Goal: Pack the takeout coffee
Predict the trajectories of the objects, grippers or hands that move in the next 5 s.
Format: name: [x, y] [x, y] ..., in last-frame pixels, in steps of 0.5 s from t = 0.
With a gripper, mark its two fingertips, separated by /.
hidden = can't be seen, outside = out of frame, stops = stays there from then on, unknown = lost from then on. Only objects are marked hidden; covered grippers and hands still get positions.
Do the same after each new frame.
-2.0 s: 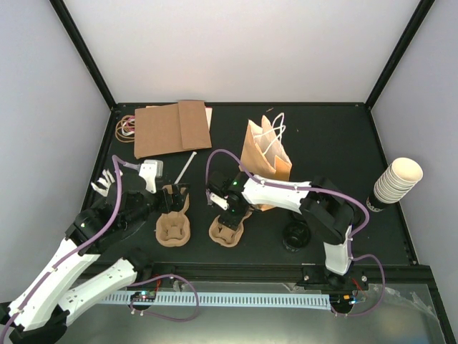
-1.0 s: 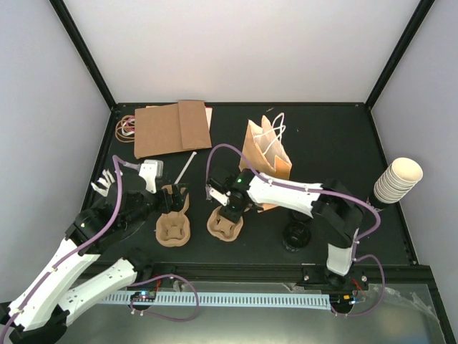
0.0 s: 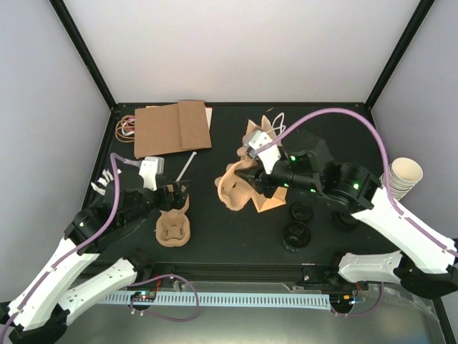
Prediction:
brown paper bag with white handles: [265, 165] [265, 165] [265, 165] [265, 165] [265, 165] [265, 165] [262, 166] [252, 169] stops
brown pulp cup carrier: [243, 172] [285, 146] [319, 129] [332, 133] [326, 148] [317, 162] [306, 174] [294, 181] [291, 182] [292, 179] [293, 176]
robot's left gripper: [165, 179]/[192, 182] [193, 178]/[216, 183] [206, 179]/[228, 185] [203, 178]/[225, 184] [203, 178]/[225, 184] [203, 177]/[225, 183] [202, 176]/[224, 182] [201, 174]/[224, 181] [207, 149]/[232, 159] [242, 140]/[252, 147] [248, 141]/[257, 149]
robot's right gripper: [237, 171]/[246, 158] [279, 145]/[291, 138] [321, 123]/[335, 123] [331, 129]/[345, 132] [316, 149]/[328, 151] [306, 163]/[318, 164] [297, 174]/[308, 175] [285, 180]/[295, 180] [286, 180]/[296, 180] [286, 177]/[297, 177] [287, 175]/[298, 175]

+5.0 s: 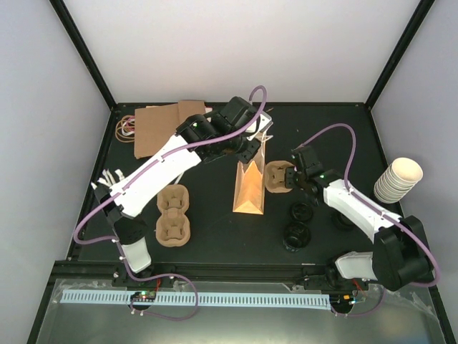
brown paper bag with white handles: [250, 169] [242, 173] [230, 183] [235, 193] [230, 202] [227, 203] [227, 200] [228, 201] [229, 203] [230, 200] [230, 197]
brown pulp cup carrier: [293, 176] [297, 166] [301, 151] [301, 144] [307, 130] [288, 138] [278, 170] [274, 169] [271, 162] [268, 181] [265, 200]
robot's left gripper: [248, 142]/[257, 149] [248, 142]/[248, 143] [225, 143]/[226, 143] [229, 162]/[229, 162] [233, 165]/[233, 165] [230, 170]/[231, 170] [228, 168]/[229, 168] [231, 171]/[231, 171] [233, 169]/[234, 170] [231, 164]/[231, 164] [230, 163]/[230, 164]
robot's right gripper: [287, 175]/[298, 175] [291, 166]/[302, 167] [299, 147]/[311, 147] [291, 142]/[302, 138] [299, 126]/[310, 123] [283, 134]/[292, 129] [275, 170]/[279, 165] [273, 174]/[275, 168] [269, 160]/[269, 155] [258, 183]/[258, 179] [261, 201]/[262, 198]

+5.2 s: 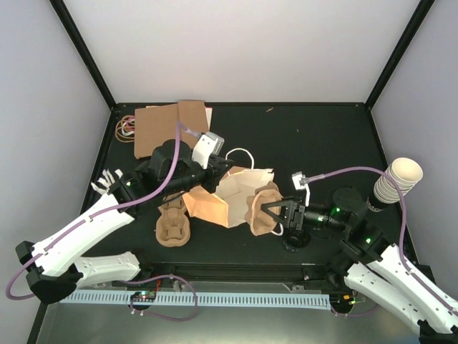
brown paper bag with white handles: [230, 195] [230, 193] [230, 191] [233, 193] [237, 194] [236, 192] [237, 188] [247, 177] [242, 182] [235, 194] [230, 208]
brown pulp cup carrier: [264, 209] [259, 204] [253, 200] [249, 197] [250, 197] [257, 199] [260, 195] [263, 189] [260, 188] [256, 190] [250, 194]
robot's left gripper: [231, 162]/[231, 162] [230, 161]/[231, 161] [235, 167]/[236, 167] [237, 173]/[238, 173] [236, 173]/[236, 173] [236, 174]/[236, 175] [237, 176]/[237, 176] [236, 180]/[236, 180] [239, 180]/[240, 180] [244, 179]/[245, 179] [247, 180]/[247, 180]
robot's right gripper: [262, 207]/[264, 205] [259, 214]/[262, 212] [252, 206]/[256, 204] [244, 195]/[247, 192] [247, 198]/[252, 193] [257, 199]/[263, 194] [261, 193]/[268, 188] [266, 184]/[273, 179] [264, 188]/[271, 183] [255, 194]/[262, 189] [250, 198]/[257, 192]

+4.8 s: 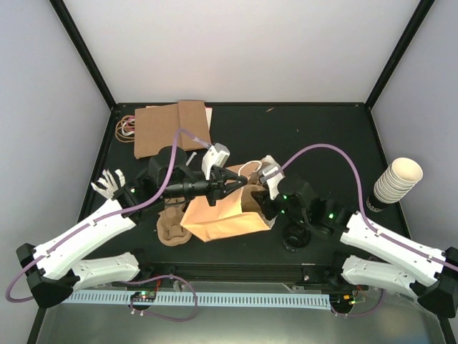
brown paper bag with white handles: [230, 203] [226, 215] [219, 221] [213, 228] [215, 226] [229, 215] [242, 203] [246, 200] [241, 203] [238, 205] [236, 205]
brown pulp cup carrier: [253, 192] [245, 200] [236, 208] [228, 213] [226, 212] [233, 207] [240, 202] [242, 202] [238, 205] [236, 207] [235, 208]
robot's left gripper: [246, 180]/[246, 180] [243, 177]/[243, 178] [236, 182]/[236, 183] [237, 185]/[237, 185] [237, 187]/[238, 187] [257, 176]/[257, 176] [254, 180]/[254, 180] [225, 170]/[242, 185] [194, 169]/[208, 170] [200, 179]/[207, 179] [202, 186]/[202, 186]
robot's right gripper: [252, 194]/[259, 189] [247, 204]/[252, 199] [237, 216]/[242, 211] [228, 222]/[232, 217] [226, 223]/[230, 218] [253, 202]/[258, 199] [261, 201]/[267, 198] [250, 208]/[256, 204] [247, 209]/[253, 205] [242, 210]/[247, 206] [240, 211]/[245, 207]

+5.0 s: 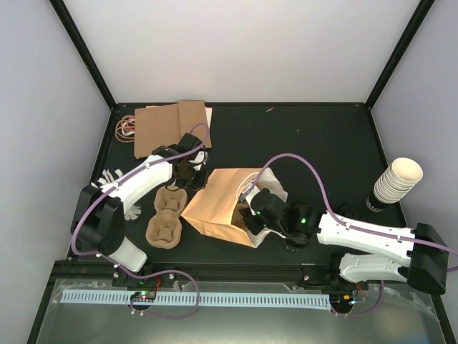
brown paper bag with white handles: [236, 205] [235, 204] [237, 212] [237, 212] [236, 212] [237, 216] [235, 215] [237, 210] stops
brown pulp cup carrier: [235, 208] [234, 208] [231, 214] [229, 214] [227, 214] [226, 216] [223, 215] [225, 210] [227, 208] [228, 207] [224, 208]
robot's left gripper: [202, 186]/[202, 186] [205, 188]/[205, 188] [214, 191]/[214, 191] [215, 192]/[215, 192] [217, 192]/[217, 192] [218, 192]/[218, 192] [218, 192]/[218, 192] [219, 191]/[219, 191] [213, 172]/[221, 174] [212, 178]/[217, 182] [220, 176]/[227, 184]
robot's right gripper: [240, 211]/[245, 207] [238, 211]/[243, 206] [232, 218]/[237, 213] [229, 219]/[233, 214] [228, 217]/[232, 212] [229, 219]/[234, 214] [225, 218]/[230, 213] [225, 213]/[230, 208] [233, 210]/[238, 206] stops

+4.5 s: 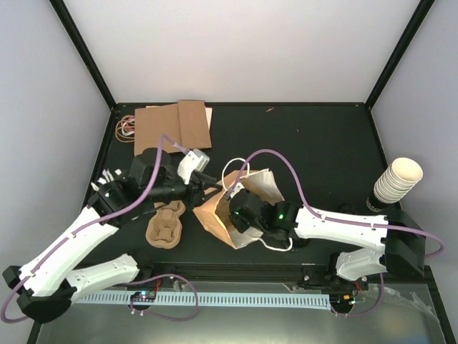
brown paper bag with white handles: [240, 207] [236, 208] [233, 209] [229, 206] [227, 205] [223, 206] [226, 204] [242, 200] [255, 196] stops
brown pulp cup carrier: [228, 207] [224, 208] [220, 209] [215, 209] [215, 211] [213, 213] [216, 212] [232, 206] [246, 201] stops
robot's left gripper: [215, 181]/[221, 188] [221, 174]/[228, 180] [227, 169]/[227, 169] [228, 173]/[228, 173] [223, 175]/[223, 175] [220, 181]/[220, 181] [219, 183]/[219, 183] [214, 173]/[224, 188] [191, 190]/[208, 195] [201, 220]/[201, 220] [208, 228]/[208, 228]
robot's right gripper: [231, 210]/[236, 205] [230, 211]/[236, 207] [227, 212]/[232, 208] [221, 211]/[226, 207] [219, 213]/[223, 208] [215, 216]/[219, 211] [216, 216]/[220, 211] [244, 205]/[249, 202] [244, 208]/[249, 204] stops

